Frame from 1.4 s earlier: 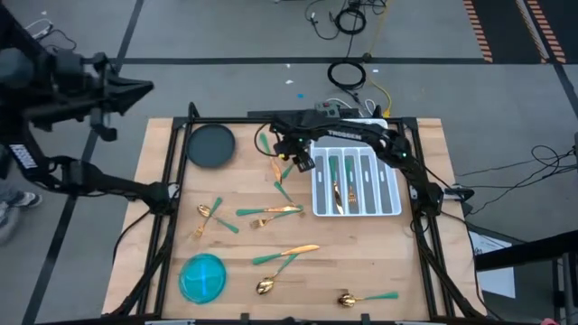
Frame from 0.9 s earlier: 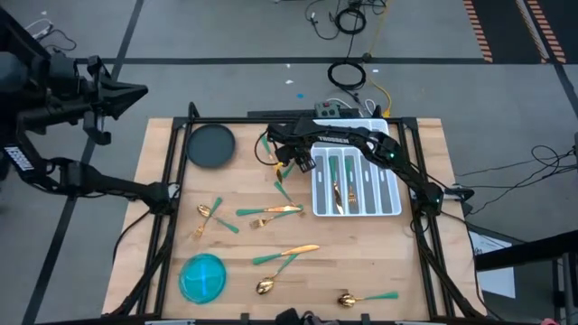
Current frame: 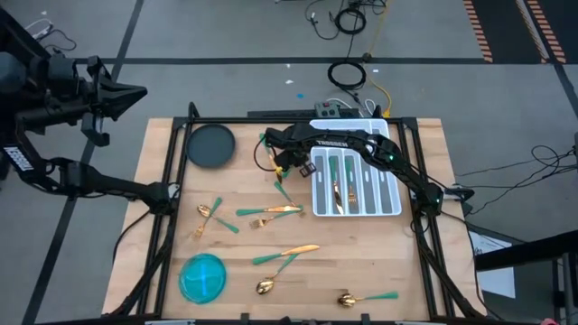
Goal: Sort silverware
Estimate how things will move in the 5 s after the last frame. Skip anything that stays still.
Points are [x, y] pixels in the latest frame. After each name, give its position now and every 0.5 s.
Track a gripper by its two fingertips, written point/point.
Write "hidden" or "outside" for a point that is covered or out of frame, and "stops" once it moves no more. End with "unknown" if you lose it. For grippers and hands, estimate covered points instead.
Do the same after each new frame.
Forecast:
robot's left gripper: [150, 90]/[150, 91] [150, 90]/[150, 91] [150, 84]/[150, 85] [148, 80]/[148, 81] [155, 91]/[155, 92] [129, 104]/[129, 105] [120, 103]/[120, 104] [121, 101]/[121, 103] [121, 104]/[121, 105] [170, 123]/[170, 124] [196, 117]/[196, 118]
robot's right gripper: [297, 160]/[295, 157] [294, 157]/[294, 156] [292, 158]/[292, 158] [279, 159]/[286, 153] [283, 160]/[293, 159] [288, 157]/[299, 158] [290, 162]/[295, 163] [291, 163]/[291, 163] [288, 158]/[288, 158] [320, 146]/[320, 146] [323, 135]/[323, 135]

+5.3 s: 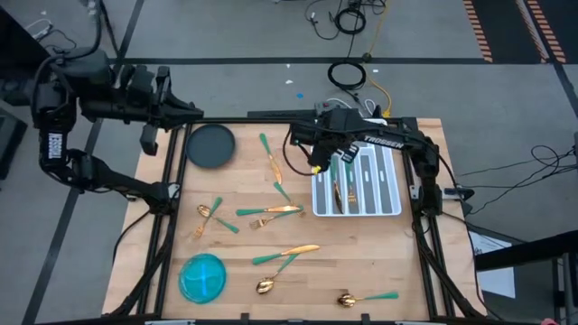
robot's right gripper: [325, 142]/[325, 142] [327, 160]/[327, 160] [319, 166]/[319, 166] [321, 175]/[321, 175] [319, 178]/[319, 178] [319, 178]/[319, 178] [321, 179]/[318, 179] [318, 164]/[314, 160] [358, 227]/[357, 222] [355, 297]/[356, 285] [359, 307]/[360, 292]

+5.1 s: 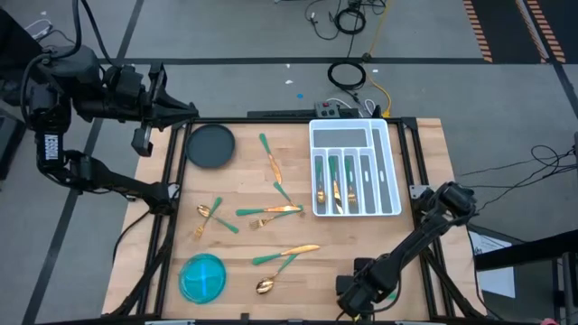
large gold spoon with green handle: [368, 299] [368, 299] [368, 299] [359, 262] [349, 215] hidden hidden [342, 134] [330, 157] [325, 170] [322, 178]
robot's right gripper: [359, 308]/[360, 291] [358, 305]/[358, 291] [358, 294]/[358, 294] [348, 278]/[348, 278] [327, 212]/[327, 212] [330, 147]/[330, 147] [346, 130]/[346, 130] [341, 137]/[341, 137] [326, 165]/[326, 165] [323, 179]/[323, 179] [318, 185]/[318, 185]

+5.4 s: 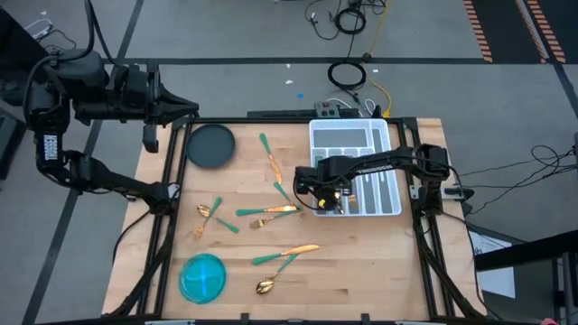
robot's left gripper: [198, 107]/[198, 108] [198, 107]/[198, 108] [198, 107]/[198, 108] [197, 107]/[197, 108] [181, 116]/[181, 117] [172, 122]/[172, 123] stops
robot's right gripper: [320, 191]/[320, 191] [324, 190]/[322, 189] [325, 187]/[320, 184] [293, 184]/[292, 176] [263, 206]/[263, 198] [263, 218]/[261, 206] [266, 218]/[265, 207] [266, 215]/[265, 204] [262, 211]/[262, 201] [263, 208]/[263, 199] [269, 211]/[269, 202]

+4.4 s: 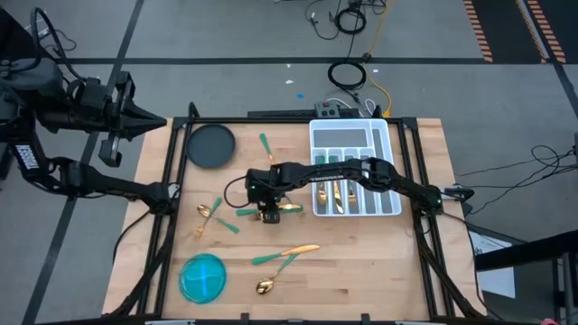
robot's left gripper: [169, 122]/[169, 123] [169, 121]/[169, 122] [169, 121]/[169, 122] [170, 123]/[170, 124] [170, 123]/[170, 124] [170, 123]/[170, 124] [170, 124]/[170, 126] [172, 125]/[172, 126] [215, 158]/[215, 159] [228, 178]/[228, 187] [238, 189]/[237, 199]
robot's right gripper: [261, 210]/[261, 200] [269, 212]/[269, 202] [265, 213]/[265, 203] [260, 212]/[259, 202] [264, 216]/[264, 206] [272, 216]/[272, 208] [274, 215]/[274, 215] [271, 205]/[271, 205] stops

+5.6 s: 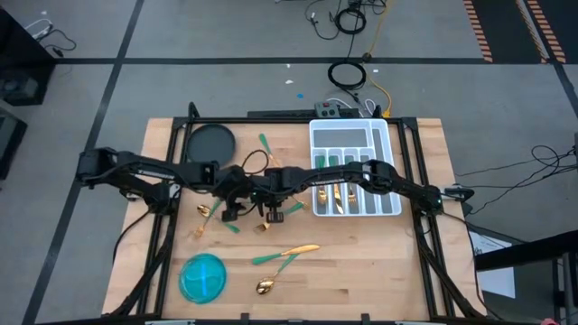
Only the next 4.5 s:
gold knife with green handle: [268, 201] [268, 201] hidden hidden hidden hidden [269, 197] [270, 196] [271, 194] [274, 187]
robot's left gripper: [247, 199]/[246, 209] [248, 198]/[247, 208] [248, 194]/[248, 204] [248, 200]/[248, 202] [247, 200]/[248, 201] [247, 200]/[247, 201] [247, 200]/[247, 201] [247, 199]/[248, 201] [244, 196]/[245, 203] [235, 189]/[235, 200]
robot's right gripper: [267, 200]/[267, 200] [267, 200]/[267, 200] [261, 200]/[261, 200] [260, 199]/[260, 199] [270, 203]/[270, 192] [266, 196]/[266, 186] [270, 200]/[270, 190] [276, 194]/[276, 193] [278, 191]/[278, 191] [289, 183]/[289, 183]

